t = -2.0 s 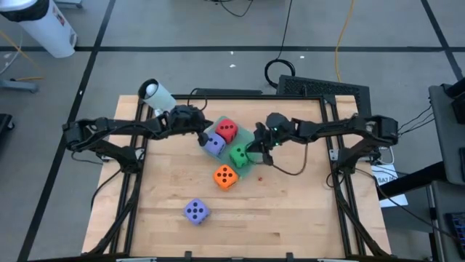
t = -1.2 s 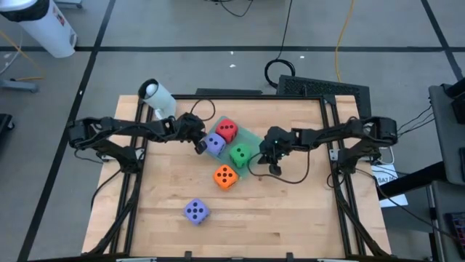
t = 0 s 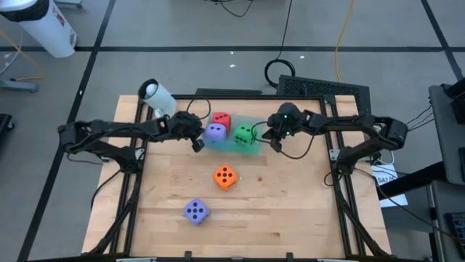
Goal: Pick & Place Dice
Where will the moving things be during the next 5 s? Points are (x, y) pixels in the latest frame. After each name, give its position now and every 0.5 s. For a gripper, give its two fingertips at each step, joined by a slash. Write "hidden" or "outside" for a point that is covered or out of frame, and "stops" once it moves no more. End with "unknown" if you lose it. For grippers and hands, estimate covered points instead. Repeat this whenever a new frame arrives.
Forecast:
robot's left gripper: (206, 131)/(206, 131) (206, 136)/(207, 136) (198, 131)/(198, 131) (190, 134)/(191, 135) (190, 134)/(191, 134) (190, 134)/(191, 134) (191, 134)/(191, 134) (191, 134)/(191, 134) (191, 134)/(191, 134) (191, 130)/(192, 131) (192, 128)/(192, 129)
robot's right gripper: (261, 136)/(261, 136) (260, 140)/(260, 140) (271, 134)/(271, 134) (284, 130)/(284, 130) (285, 130)/(285, 130) (285, 128)/(285, 128) (282, 133)/(282, 133) (274, 136)/(274, 136) (272, 136)/(272, 136) (271, 128)/(271, 128) (267, 132)/(267, 132)

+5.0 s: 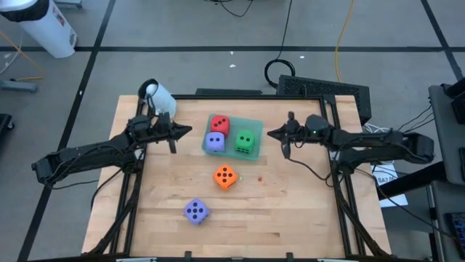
robot's left gripper: (192, 128)/(192, 129) (196, 141)/(196, 142) (201, 151)/(201, 151) (188, 142)/(188, 142) (190, 143)/(191, 143) (190, 144)/(190, 145) (190, 148)/(191, 148) stops
robot's right gripper: (267, 132)/(267, 132) (267, 133)/(267, 133) (267, 133)/(267, 133) (261, 140)/(262, 137) (237, 154)/(237, 142) (225, 173)/(219, 155) (226, 177)/(217, 159) (229, 184)/(218, 168) (229, 188)/(218, 172) (224, 186)/(215, 168) (221, 183)/(220, 164)

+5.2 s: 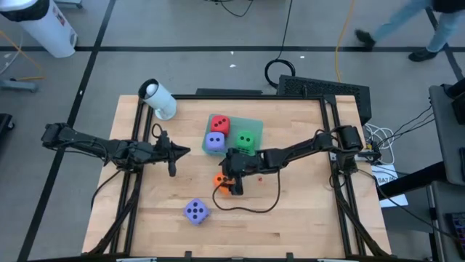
orange die: (225, 182) (225, 180) (226, 180) (226, 181) (226, 181) (221, 164) (225, 136) (231, 116) (232, 117) (232, 119) (236, 124)
robot's right gripper: (220, 183)/(219, 164) (232, 183)/(225, 164) (234, 185)/(221, 170) (231, 185)/(219, 171) (232, 193)/(219, 179) (225, 186)/(215, 169) (227, 120)/(233, 101) (230, 125)/(236, 108) (231, 128)/(236, 111) (234, 130)/(239, 113) (239, 133)/(244, 116)

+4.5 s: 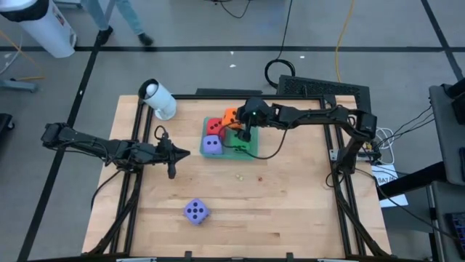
translucent green tray: (229, 139) (229, 139) (230, 139) (230, 138) (230, 138) (230, 138) (230, 138) (231, 137) (233, 133) stops
red die: (216, 128) (216, 128) (216, 128) (216, 128) (216, 128) (215, 128) (215, 128) (216, 127) (219, 122) stops
purple die: (212, 145) (212, 145) (212, 145) (212, 145) (212, 145) (212, 145) (212, 145) (213, 145) (217, 140) (219, 136) (219, 135)
robot's left gripper: (191, 153)/(191, 154) (191, 152)/(191, 154) (191, 152)/(191, 154) (191, 152)/(191, 153) (191, 152)/(191, 154) (192, 152)/(192, 153) (213, 133)/(213, 133) (236, 124)/(236, 124) (236, 128)/(236, 128) (236, 130)/(236, 130) (217, 137)/(217, 137)
robot's right gripper: (234, 130)/(239, 113) (239, 133)/(244, 116) (238, 131)/(242, 113) (237, 133)/(239, 116) (235, 133)/(237, 116) (237, 133)/(239, 116) (237, 135)/(238, 118) (237, 137)/(237, 119) (238, 135)/(237, 117) (237, 136)/(236, 117) (252, 134)/(251, 121)

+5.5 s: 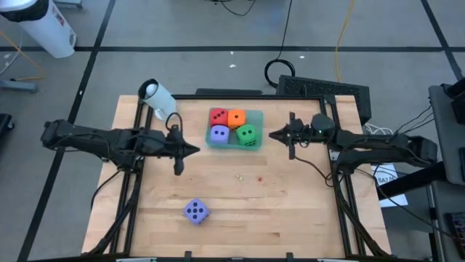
robot's left gripper: (200, 149)/(200, 150) (194, 157)/(194, 157) (190, 162)/(190, 162) (181, 138)/(181, 138) (186, 133)/(187, 134) (192, 133)/(192, 133) (202, 137)/(202, 137) (204, 138)/(205, 138) (202, 137)/(202, 137) (196, 134)/(196, 134) (193, 155)/(193, 156)
robot's right gripper: (269, 134)/(269, 133) (272, 134)/(272, 134) (274, 135)/(274, 135) (275, 133)/(275, 133) (260, 131)/(260, 131) (258, 129)/(258, 129) (254, 137)/(254, 137) (248, 138)/(248, 138) (249, 136)/(249, 136) (255, 136)/(255, 136) (266, 141)/(266, 141)

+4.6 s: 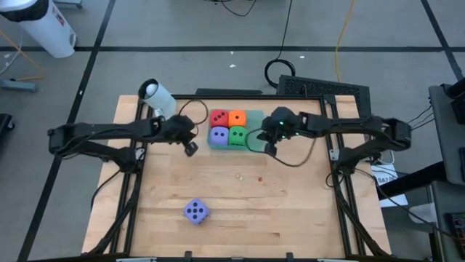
purple die: (196, 211) (196, 211) (196, 211) (196, 211) (199, 211) (205, 200) (205, 200) (205, 200) (206, 201) hidden hidden
robot's left gripper: (196, 136)/(196, 136) (192, 158)/(192, 159) (201, 173)/(200, 182) (180, 231)/(180, 232) (192, 230)/(192, 230) (207, 216)/(207, 216) (215, 209)/(215, 210) (211, 192)/(209, 200) (215, 192)/(210, 213) (211, 190)/(205, 211) (206, 188)/(200, 208)
robot's right gripper: (256, 137)/(256, 137) (269, 143)/(269, 143) (277, 139)/(277, 139) (276, 141)/(276, 141) stops

